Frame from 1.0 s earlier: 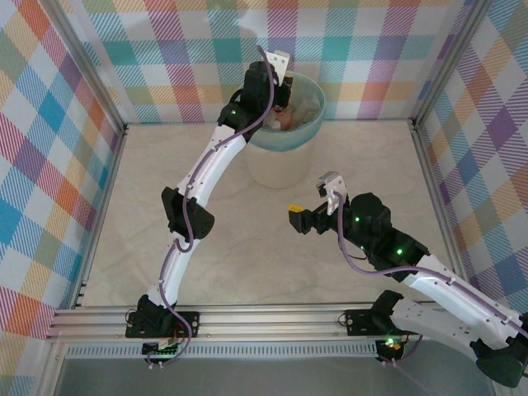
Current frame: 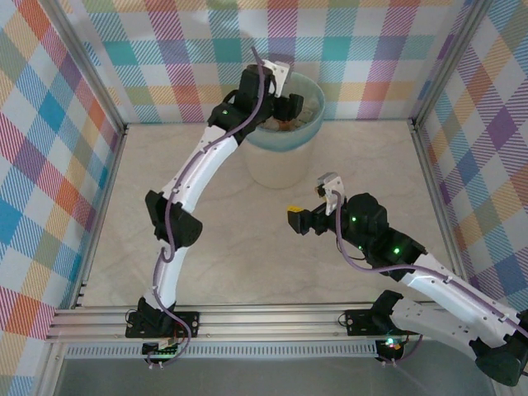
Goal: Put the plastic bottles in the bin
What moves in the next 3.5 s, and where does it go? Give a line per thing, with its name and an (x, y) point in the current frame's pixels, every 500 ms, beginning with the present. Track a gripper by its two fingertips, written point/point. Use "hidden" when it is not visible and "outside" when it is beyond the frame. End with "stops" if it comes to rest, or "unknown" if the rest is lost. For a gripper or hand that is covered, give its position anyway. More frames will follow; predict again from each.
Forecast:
pink and orange plastic bottle with white cap: (282, 113) (294, 117) stops
robot's left gripper: (277, 90)/(298, 99) (281, 93)/(297, 98) (228, 94)/(252, 99) (126, 200)/(151, 193) (161, 206)/(183, 204) (176, 196)/(199, 198) (172, 192)/(200, 193) (173, 193)/(200, 194)
robot's right gripper: (290, 205)/(317, 189) (291, 205)/(318, 190) (305, 178)/(338, 165) (363, 189)/(395, 191) (343, 205)/(372, 202) (354, 196)/(382, 197) (357, 190)/(385, 193) (357, 191)/(385, 193)

